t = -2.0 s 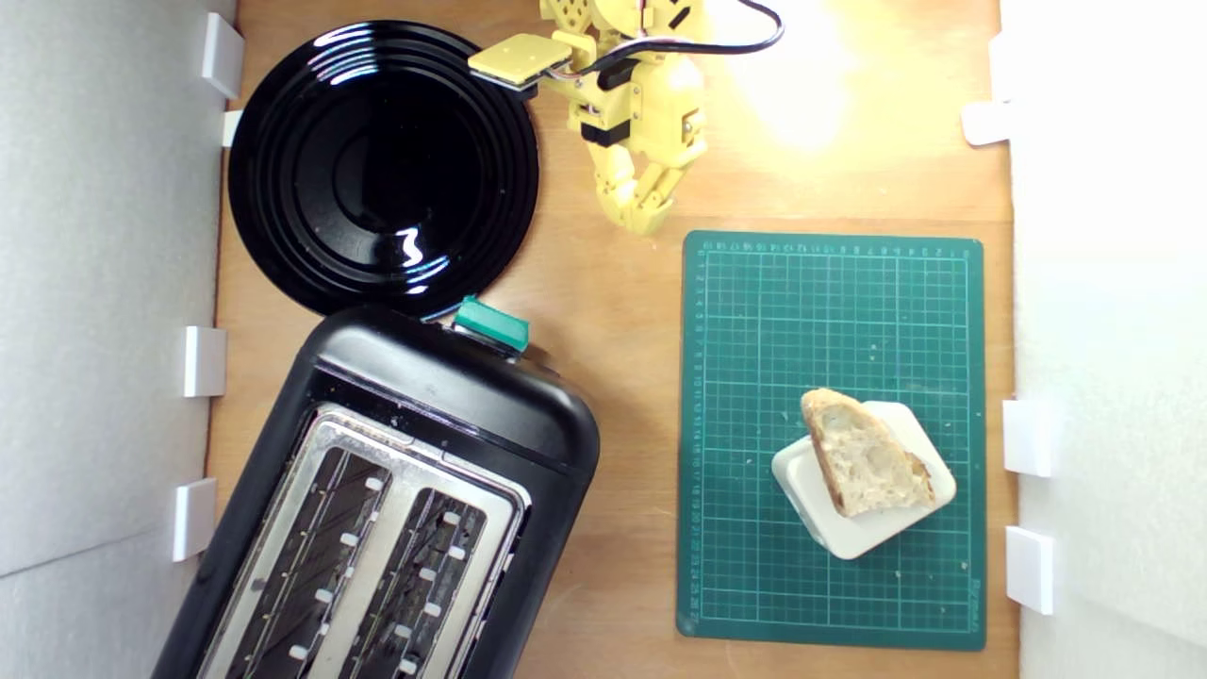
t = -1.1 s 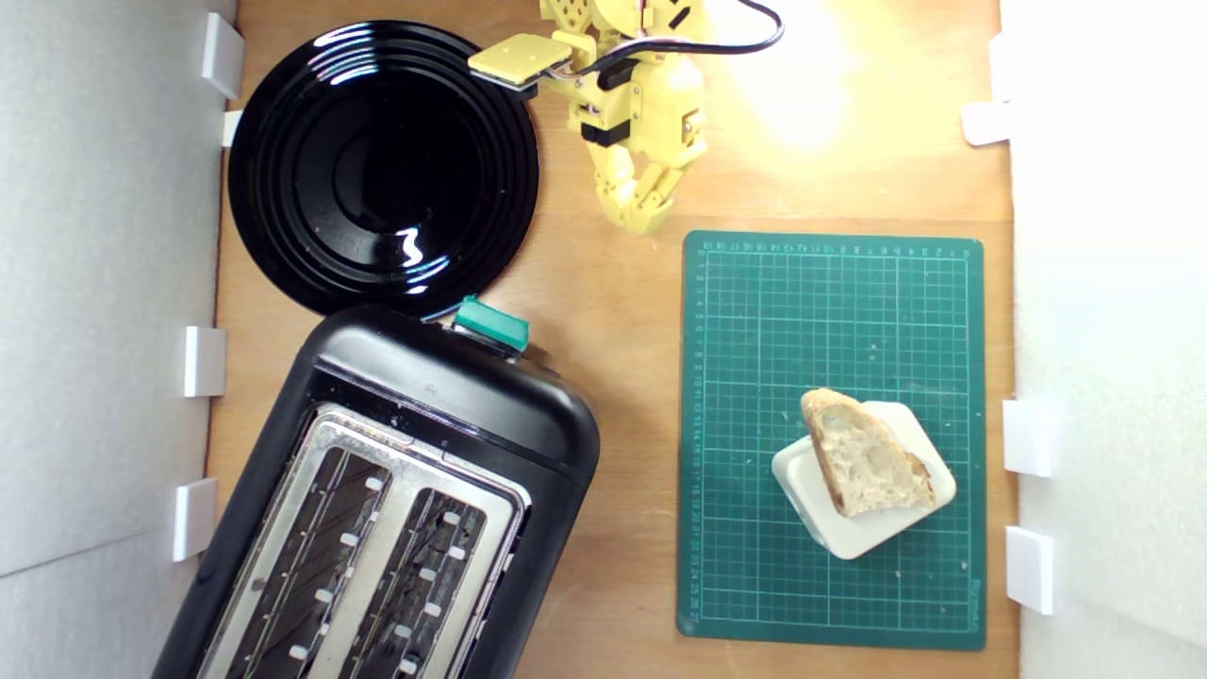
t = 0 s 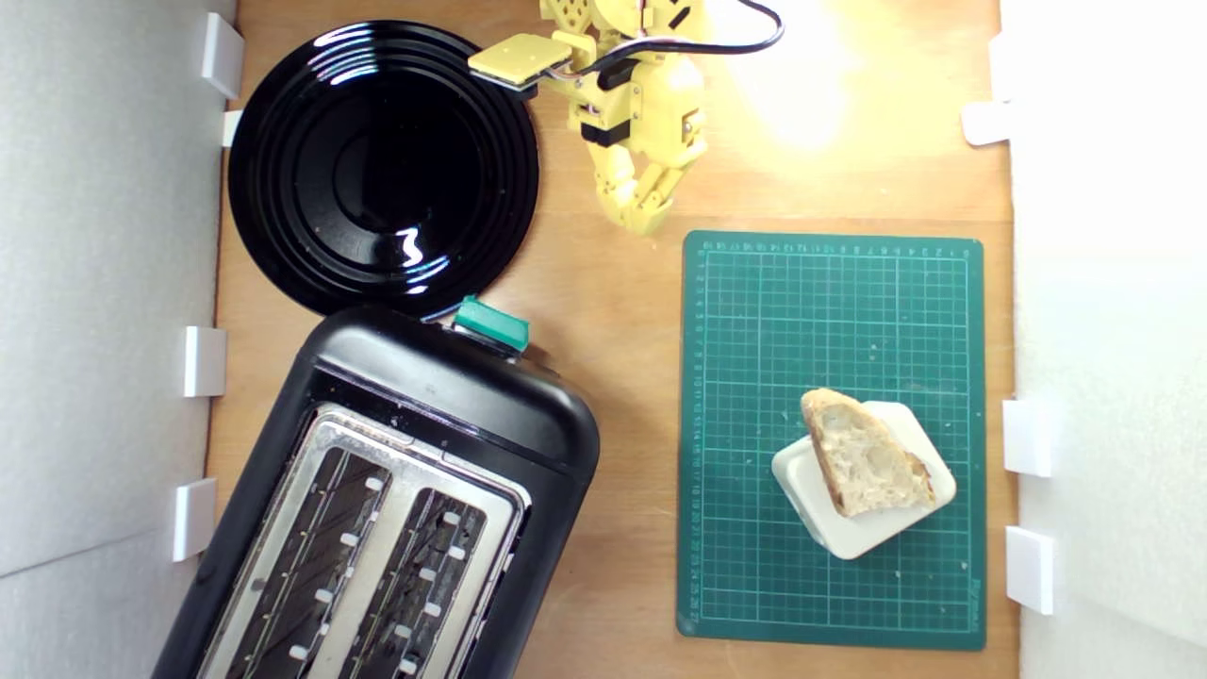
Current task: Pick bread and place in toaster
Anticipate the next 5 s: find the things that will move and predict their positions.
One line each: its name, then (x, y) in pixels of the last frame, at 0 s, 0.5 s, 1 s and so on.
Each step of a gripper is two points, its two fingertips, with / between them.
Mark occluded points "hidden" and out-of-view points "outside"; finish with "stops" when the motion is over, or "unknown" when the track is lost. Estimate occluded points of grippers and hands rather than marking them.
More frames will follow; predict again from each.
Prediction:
yellow gripper: (630, 224)/(643, 232) (630, 224)/(643, 232) (630, 224)/(643, 232) (637, 235)/(652, 243) (695, 292)/(710, 299) (730, 328)/(746, 335) (739, 334)/(758, 341) (738, 340)/(770, 351) (744, 342)/(800, 361) (763, 344)/(816, 361) (758, 340)/(804, 360)

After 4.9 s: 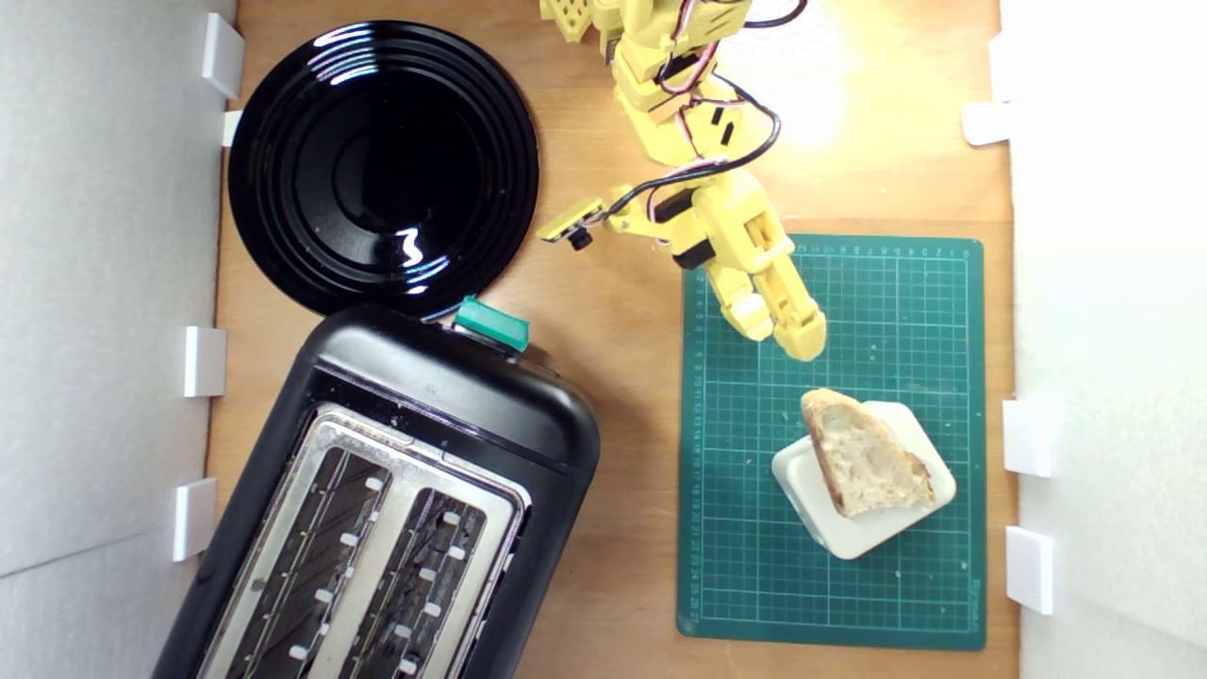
yellow gripper: (760, 338)/(807, 356) (751, 351)/(794, 373) (785, 373)/(828, 392) (787, 379)/(831, 398) (788, 386)/(834, 404) (792, 394)/(838, 414) (799, 401)/(846, 422) (806, 409)/(858, 431) (807, 416)/(860, 438) (812, 418)/(852, 438) (817, 421)/(851, 437)

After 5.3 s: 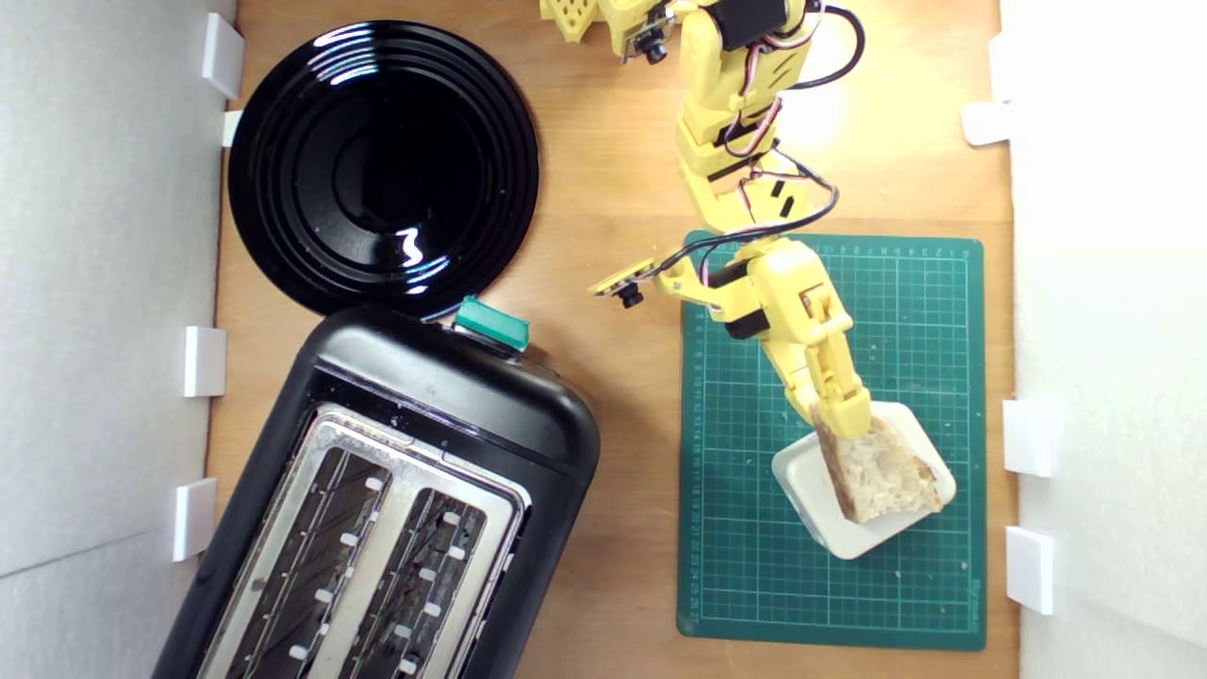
slice of bread: (873, 468) (922, 462) (953, 458) (851, 469) (703, 488) (571, 473) (483, 459) (411, 484) (321, 459) (292, 452) (302, 464)
yellow gripper: (820, 422)/(851, 436) (852, 409)/(896, 417) (866, 395)/(925, 396) (756, 387)/(832, 378) (591, 362)/(702, 340) (493, 342)/(611, 336) (428, 334)/(547, 343) (372, 391)/(467, 415) (292, 376)/(377, 407) (261, 380)/(341, 414) (269, 403)/(343, 435)

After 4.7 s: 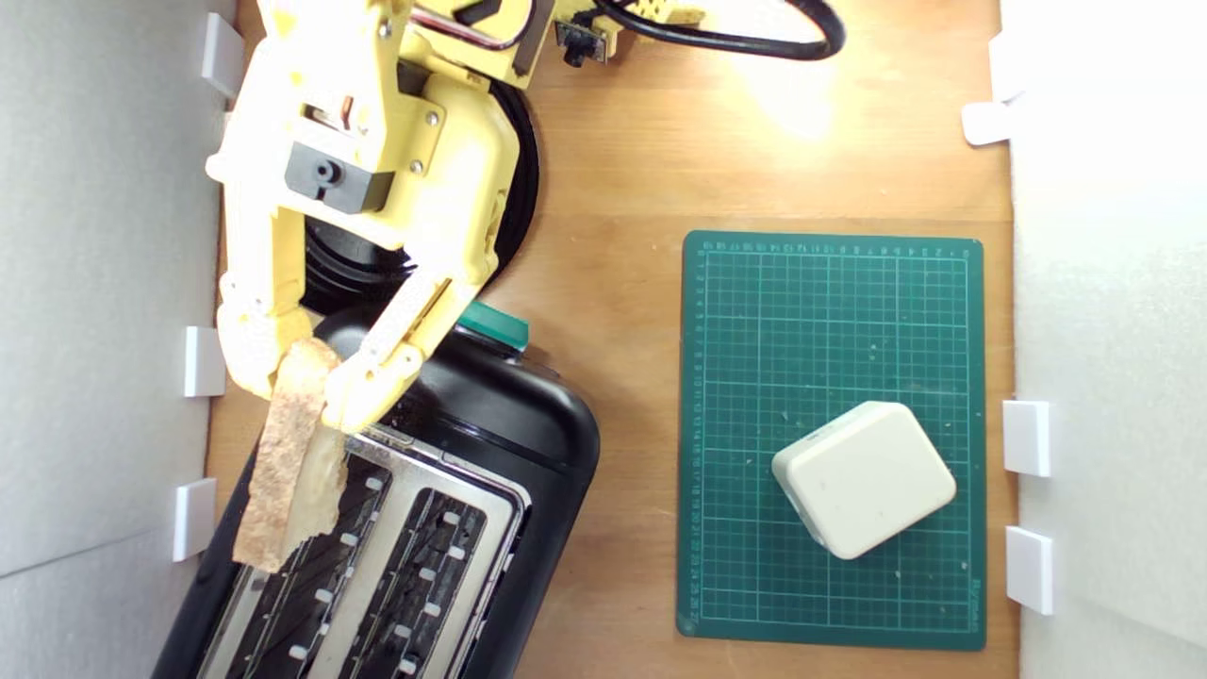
slice of bread: (296, 458) (305, 468) (312, 472) (321, 478) (325, 491) (325, 512) (325, 539) (327, 544) (328, 534) stops
yellow gripper: (262, 392)/(339, 426) (274, 409)/(345, 441) (278, 417)/(349, 448) (286, 426)/(358, 455) (292, 442)/(362, 471) (293, 465)/(361, 494) (296, 497)/(360, 523) (287, 510)/(364, 541) (270, 509)/(370, 549) (387, 462)/(481, 500) (524, 374)/(602, 401)

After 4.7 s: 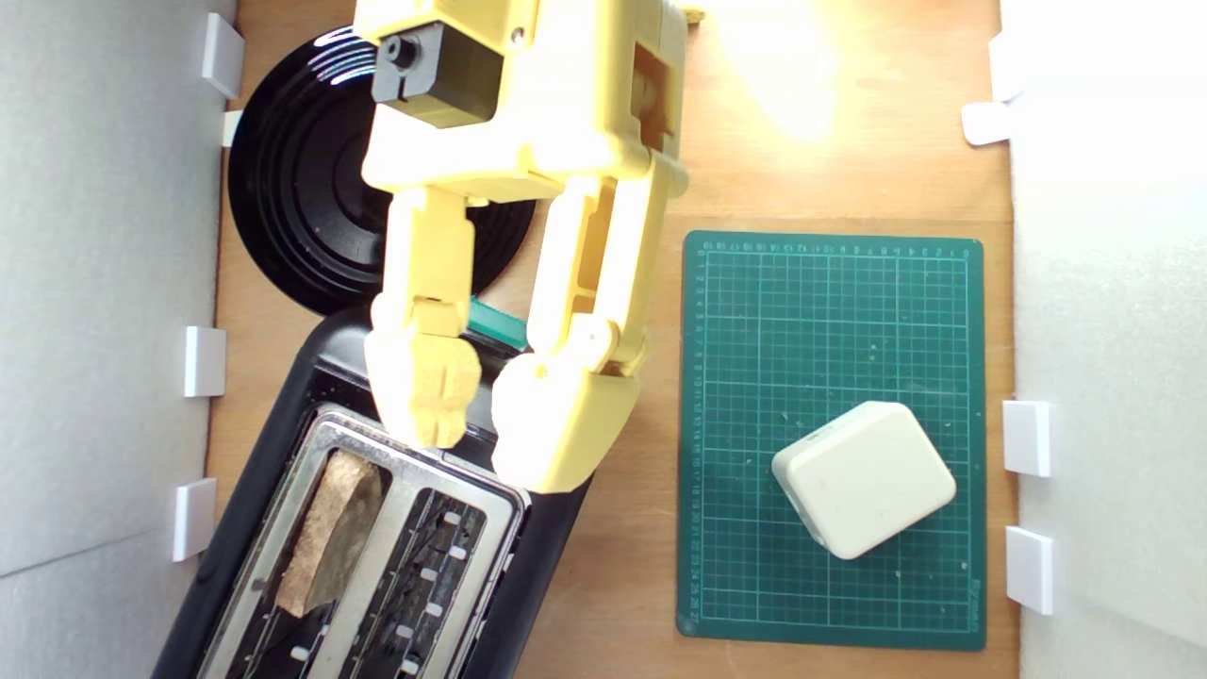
yellow gripper: (434, 443)/(526, 481) (585, 328)/(652, 348) (695, 238)/(742, 245) (651, 244)/(691, 257) (646, 239)/(662, 249) stops

